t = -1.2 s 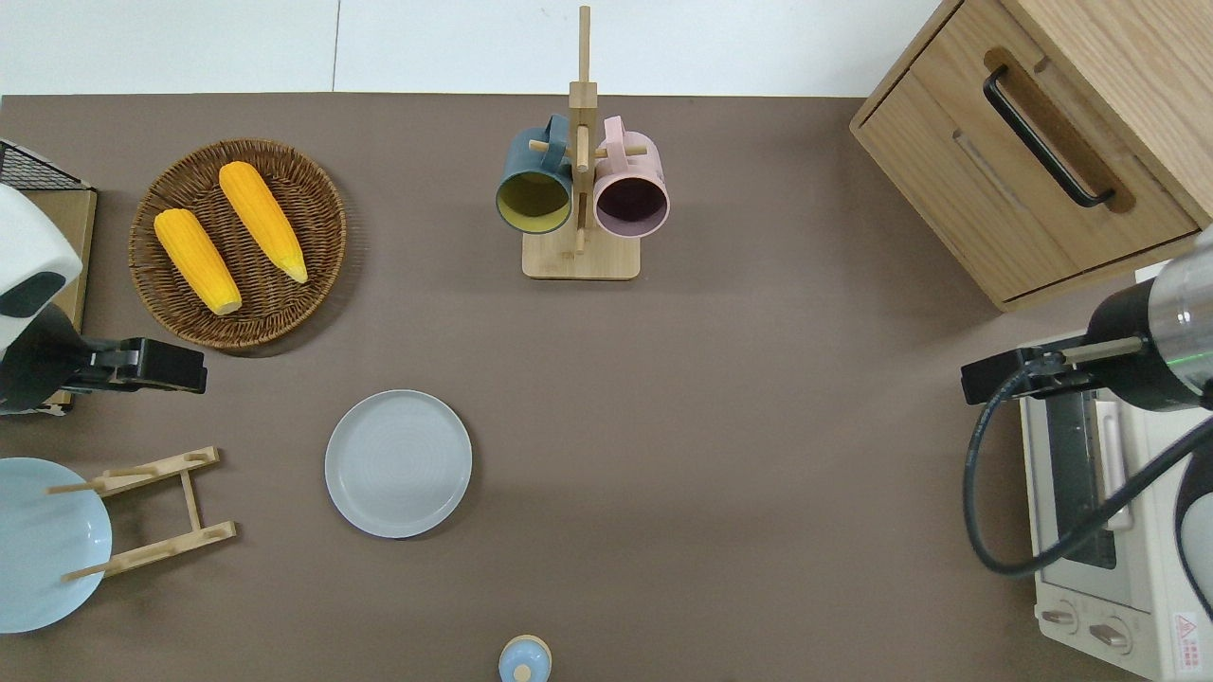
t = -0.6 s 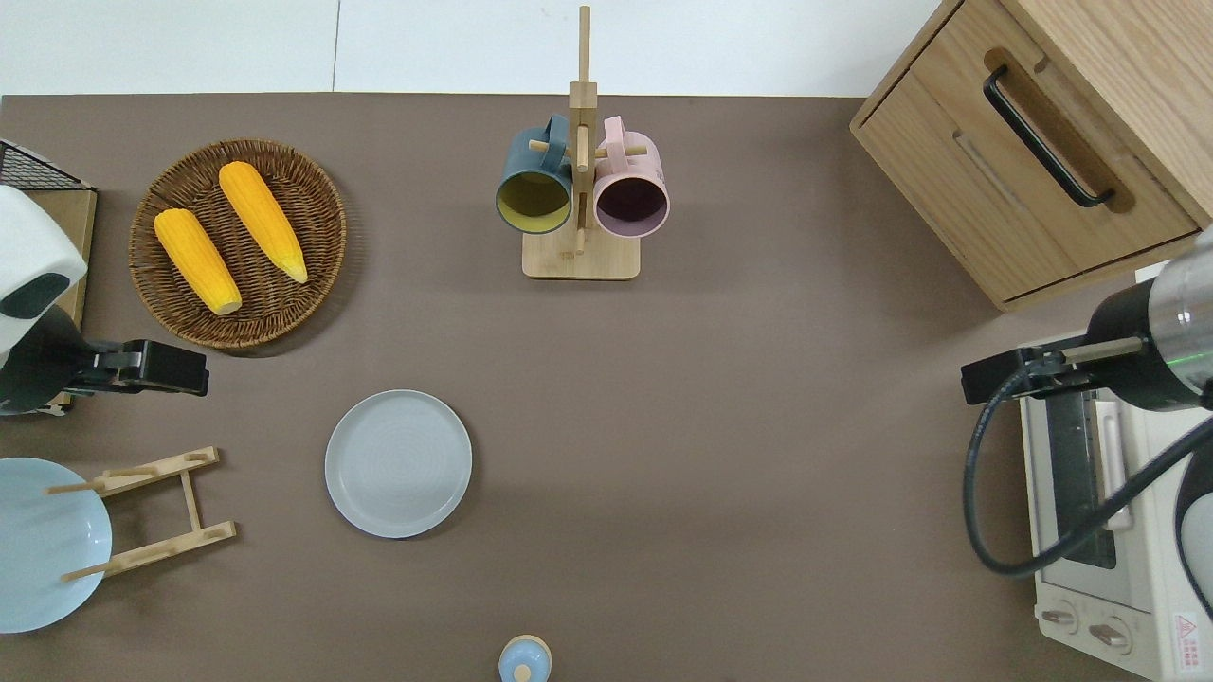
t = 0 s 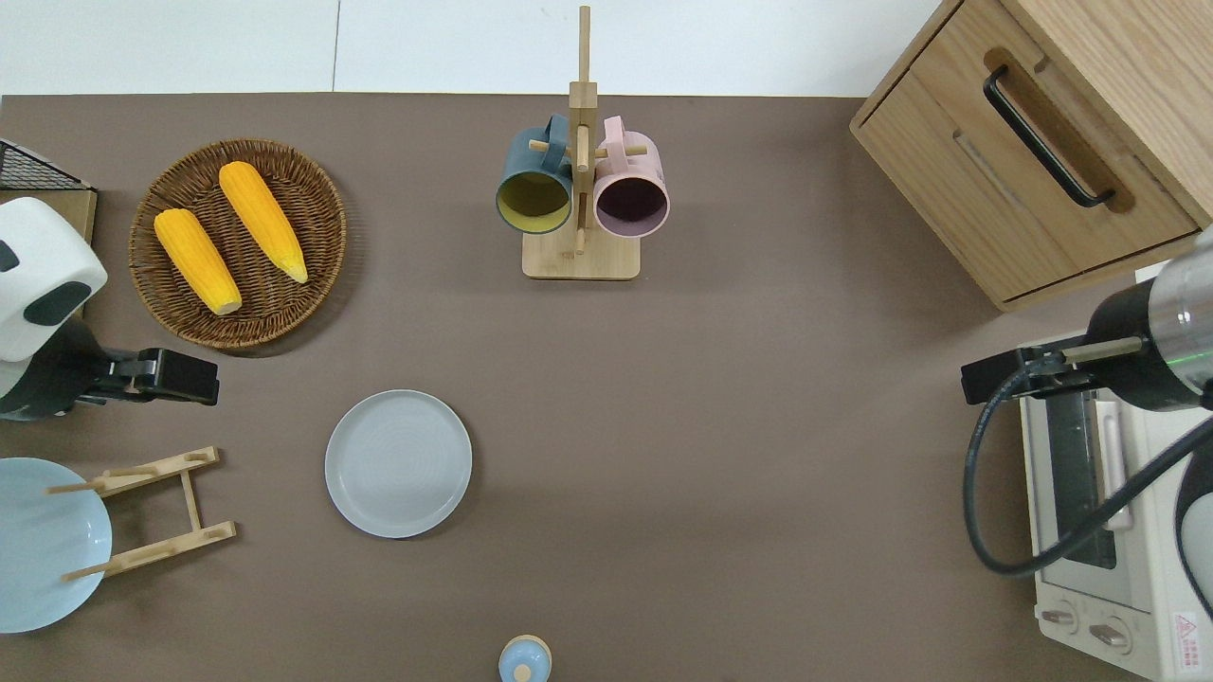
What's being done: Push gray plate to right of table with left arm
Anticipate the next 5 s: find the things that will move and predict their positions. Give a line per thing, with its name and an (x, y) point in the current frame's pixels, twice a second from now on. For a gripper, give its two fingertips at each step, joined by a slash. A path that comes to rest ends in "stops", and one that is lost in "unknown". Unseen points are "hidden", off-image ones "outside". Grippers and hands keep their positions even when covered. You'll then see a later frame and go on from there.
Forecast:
gray plate: (398, 464) (398, 464) (398, 464) (398, 464) (398, 464) (398, 464) (417, 462) (464, 458) (511, 454) (580, 447) (656, 440)
robot's left gripper: (213, 395)/(110, 395) (235, 412)/(136, 412) (274, 456)/(185, 456) (318, 472)/(239, 473) (343, 485)/(271, 487) (361, 480)/(296, 482) (338, 475)/(332, 476) (363, 475)/(359, 475) (440, 464)/(438, 464) (527, 448)/(524, 449) (593, 449)/(591, 450)

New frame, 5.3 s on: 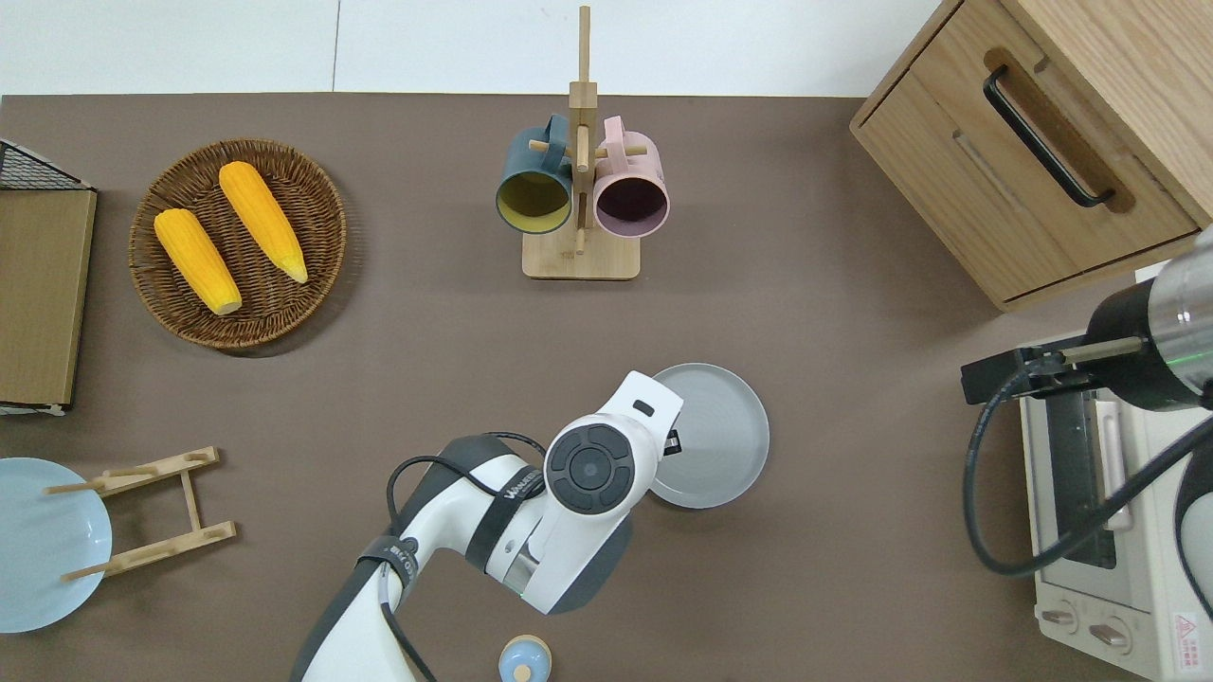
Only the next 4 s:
gray plate: (697, 436) (742, 443) (752, 445) stops
robot's left gripper: (632, 450)/(630, 451) (676, 460)/(673, 461) (689, 462)/(681, 464) (703, 452)/(654, 464) (654, 428)/(596, 440) (584, 424)/(510, 437) (461, 418)/(382, 429) (355, 402)/(264, 407) (257, 382)/(157, 385)

